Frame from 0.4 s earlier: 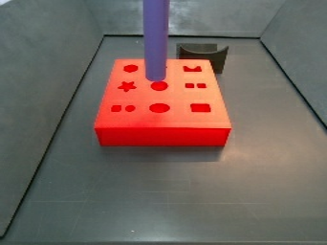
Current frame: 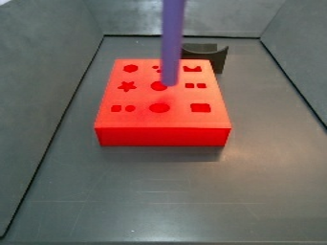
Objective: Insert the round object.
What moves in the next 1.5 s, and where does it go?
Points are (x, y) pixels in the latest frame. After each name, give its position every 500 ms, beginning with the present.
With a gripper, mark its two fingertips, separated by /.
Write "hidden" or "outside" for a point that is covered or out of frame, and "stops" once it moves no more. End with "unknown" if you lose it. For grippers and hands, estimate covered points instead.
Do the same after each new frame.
purple cylinder: (172, 35) (181, 37) (167, 41) (161, 46)
gripper: outside (172, 1)/(196, 1) (157, 5)/(181, 5) (150, 10)/(173, 11)

